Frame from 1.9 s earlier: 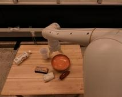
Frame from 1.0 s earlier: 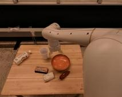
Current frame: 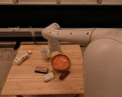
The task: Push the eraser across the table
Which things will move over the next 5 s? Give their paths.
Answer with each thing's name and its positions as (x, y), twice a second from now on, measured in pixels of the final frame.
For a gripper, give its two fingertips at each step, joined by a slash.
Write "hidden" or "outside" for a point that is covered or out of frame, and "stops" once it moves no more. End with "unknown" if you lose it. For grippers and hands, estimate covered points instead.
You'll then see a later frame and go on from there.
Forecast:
black whiteboard eraser with orange label: (42, 70) (42, 70) (42, 70) (42, 70) (42, 70) (42, 70) (42, 70) (42, 70) (41, 70) (38, 71) (35, 71)
robot's right gripper: (49, 58)/(62, 55) (49, 58)/(62, 55) (49, 58)/(62, 55) (43, 59)/(56, 56) (40, 68)/(47, 66) (44, 72)/(45, 72) (47, 73)/(48, 73) (49, 71)/(50, 71) (48, 70)/(49, 70) (45, 70)/(46, 70) (42, 71)/(43, 70)

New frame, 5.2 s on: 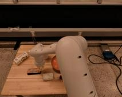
black whiteboard eraser with orange label: (34, 72) (31, 73) (30, 73) (30, 73) (30, 73) (30, 73) (30, 73) (30, 73) (30, 73) (30, 73) (29, 73)
robot's right gripper: (41, 70)/(42, 70) (37, 70)/(38, 70) (33, 71)/(34, 71) (29, 72)/(30, 71) (30, 71)/(31, 70) (31, 71)/(32, 70) (37, 69)/(38, 69) (37, 69)/(38, 69) (37, 69)/(38, 69) (38, 70)/(39, 70) (36, 71)/(37, 71)

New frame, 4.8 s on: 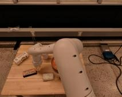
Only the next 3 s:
black whiteboard eraser with orange label: (30, 73) (27, 74) (22, 76) (19, 78) (16, 80) (13, 81) (13, 81)
robot's right gripper: (37, 71)/(38, 70) (35, 72)/(36, 71) (30, 73)/(30, 73) (26, 74)/(27, 74) (23, 76)/(23, 75) (20, 77)/(20, 76) (18, 77)/(20, 75)

